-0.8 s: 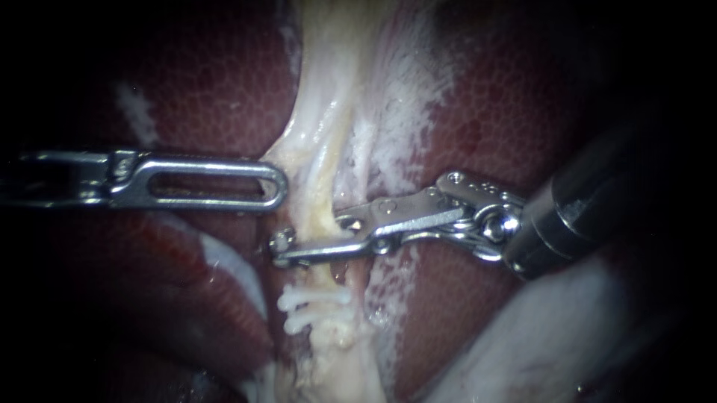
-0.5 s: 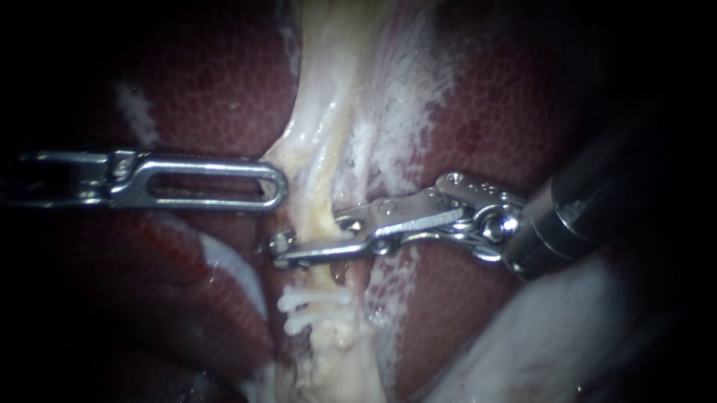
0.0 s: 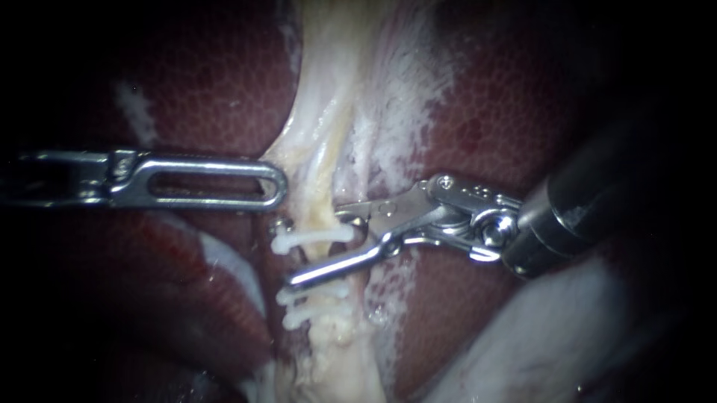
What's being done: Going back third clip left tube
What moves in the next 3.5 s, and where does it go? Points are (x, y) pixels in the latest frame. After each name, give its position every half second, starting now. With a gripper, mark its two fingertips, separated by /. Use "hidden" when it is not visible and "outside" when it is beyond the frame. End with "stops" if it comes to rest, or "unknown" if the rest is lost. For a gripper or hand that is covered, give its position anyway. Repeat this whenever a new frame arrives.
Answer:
white surgical clip: (314, 237) (316, 239) (318, 241) (322, 241) (329, 239) (337, 237) (342, 236) (346, 235)
white surgical clip: (313, 294) (314, 295) (316, 296) (319, 296) (324, 295) (329, 294) (332, 293) (335, 292)
white surgical clip: (316, 313) (318, 315) (319, 316) (322, 316) (326, 315) (330, 314) stops
yellowish tissue tube: (318, 221) (320, 222) (322, 223) (326, 224) (333, 223) (340, 222) (345, 221) (348, 221)
left gripper: (287, 188)/(281, 182) (286, 187)/(280, 182) (284, 186)/(279, 181) (288, 186)/(282, 180) (300, 186)/(294, 181) (311, 187)/(306, 181) (320, 189)/(315, 183) (327, 194)/(323, 185)
right gripper: (276, 227)/(287, 283) (327, 216)/(340, 279) (379, 206)/(393, 275) (414, 197)/(428, 270) (423, 193)/(438, 266) (432, 188)/(448, 262) stops

